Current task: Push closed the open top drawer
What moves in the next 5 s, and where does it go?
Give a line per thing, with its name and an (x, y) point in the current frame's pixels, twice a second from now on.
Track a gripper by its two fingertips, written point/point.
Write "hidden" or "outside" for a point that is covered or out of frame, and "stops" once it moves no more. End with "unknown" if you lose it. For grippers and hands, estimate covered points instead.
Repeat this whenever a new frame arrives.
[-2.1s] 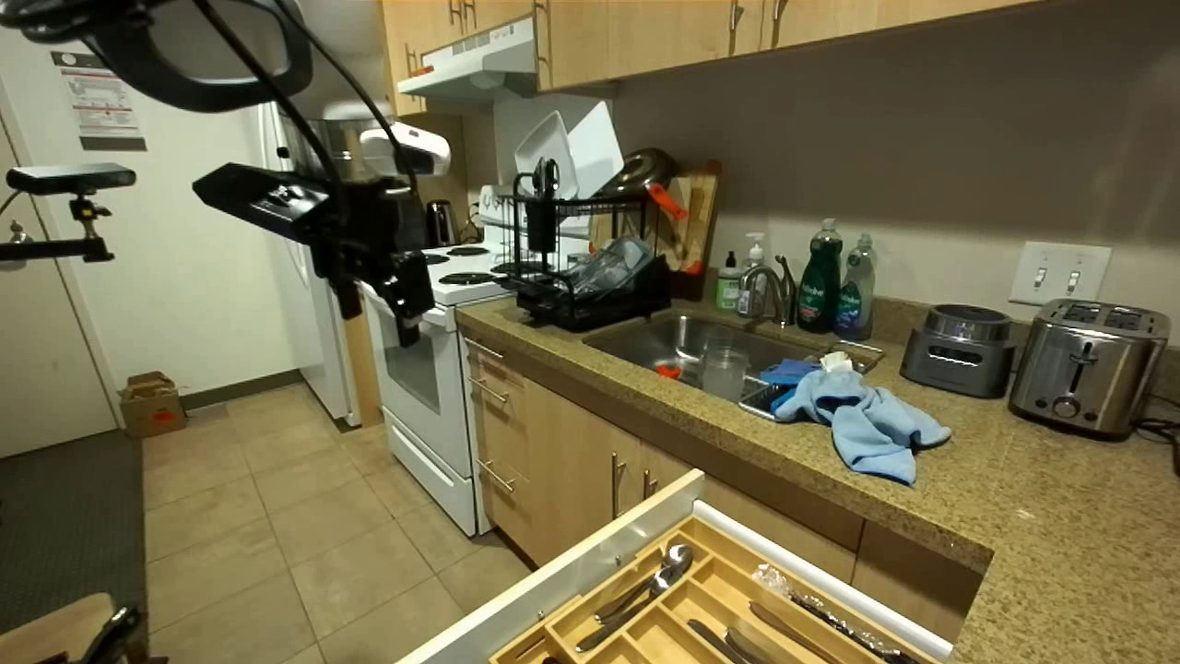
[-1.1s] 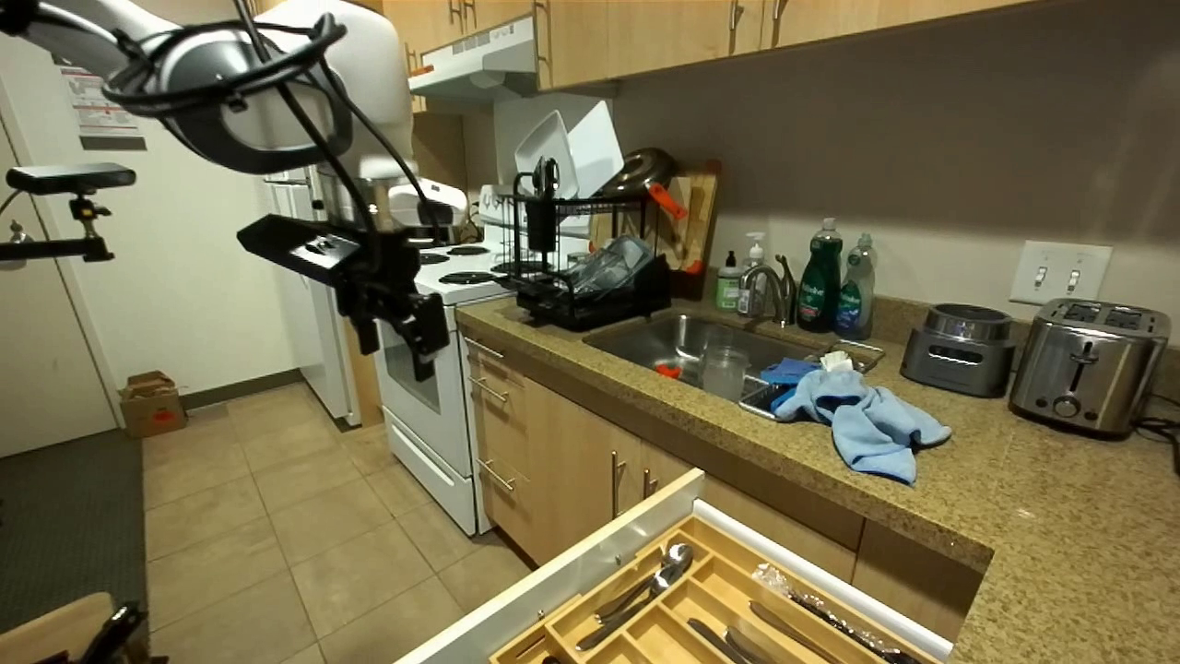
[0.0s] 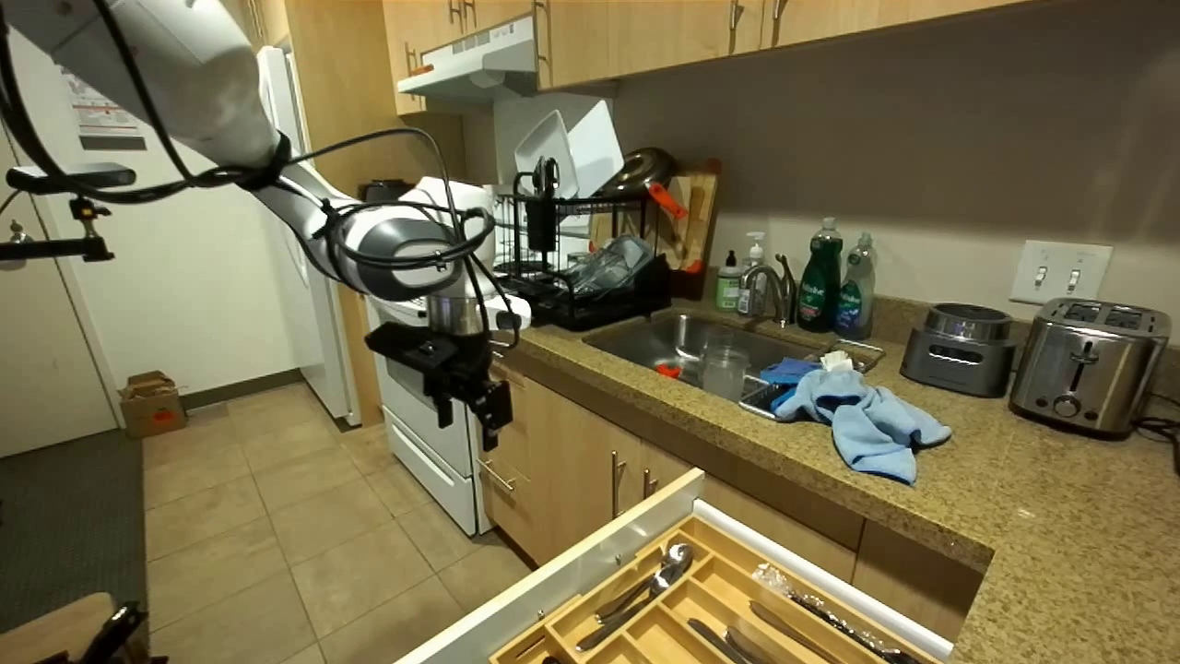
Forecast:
gripper: (488, 448)/(447, 427) (521, 480)/(481, 462) (554, 521)/(514, 502) (588, 540)/(553, 520) (588, 542)/(556, 522) (595, 553)/(566, 534) (604, 564)/(575, 546) (608, 559)/(578, 544) (594, 493)/(564, 491) (580, 452)/(556, 461) (607, 463)/(592, 481)

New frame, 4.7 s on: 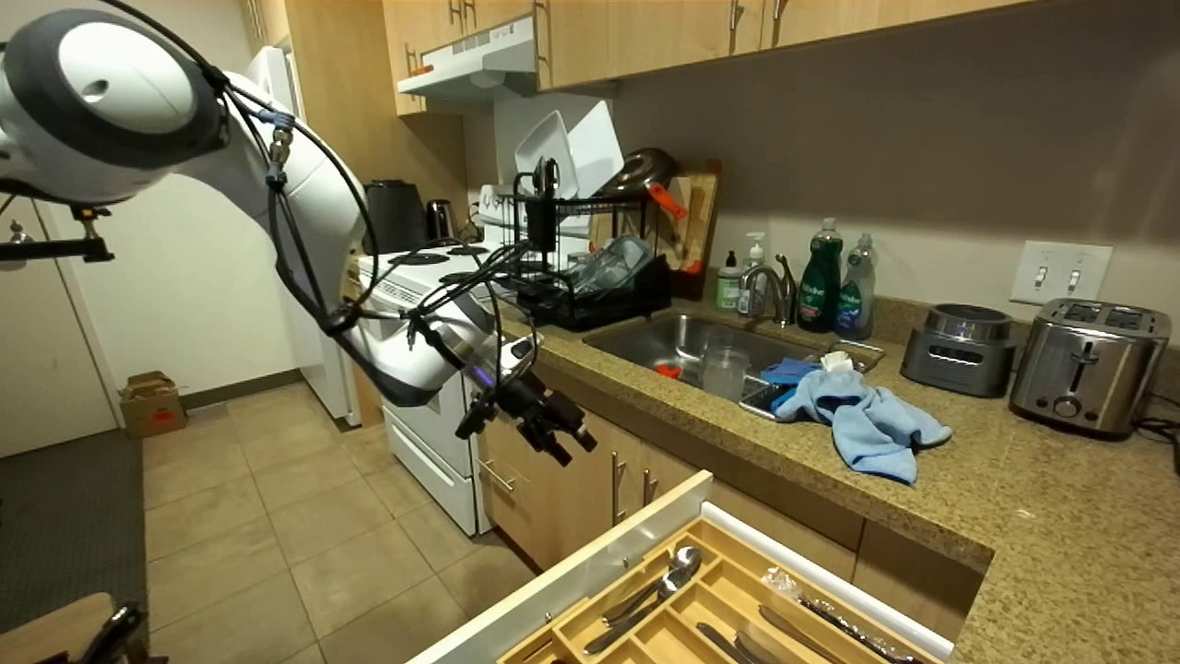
wooden cutlery drawer: (686, 603) (686, 603) (686, 603) (686, 603) (691, 603) (743, 608) (820, 620) (879, 632) (892, 633) (901, 634) (907, 635)
gripper: (592, 448)/(569, 461) (603, 483)/(593, 498) (594, 515)/(591, 520) (605, 540)/(605, 540) (611, 545)/(610, 545) (647, 582)/(647, 582) (699, 661)/(699, 661) outside outside (726, 641)/(726, 642) (679, 594)/(679, 594)

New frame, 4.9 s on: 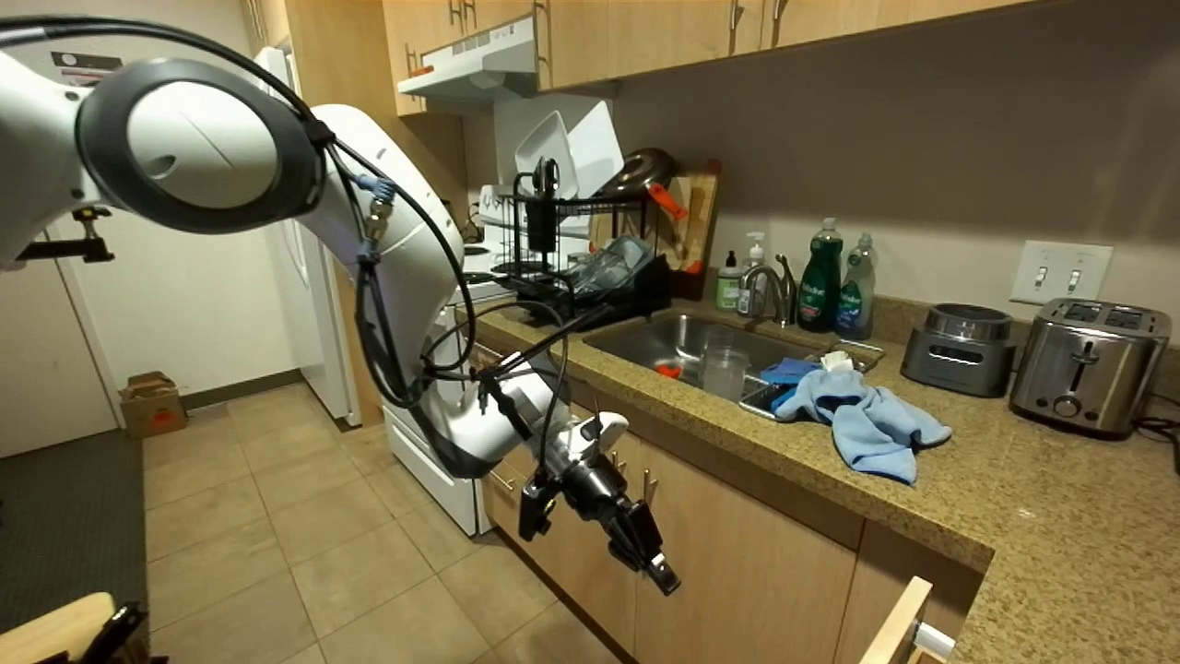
gripper: (676, 589)/(676, 589) (713, 646)/(712, 646) outside outside outside outside (680, 647)/(679, 647) (519, 540)/(518, 540) (431, 459)/(431, 459) (309, 412)/(308, 412) (303, 434)/(294, 424)

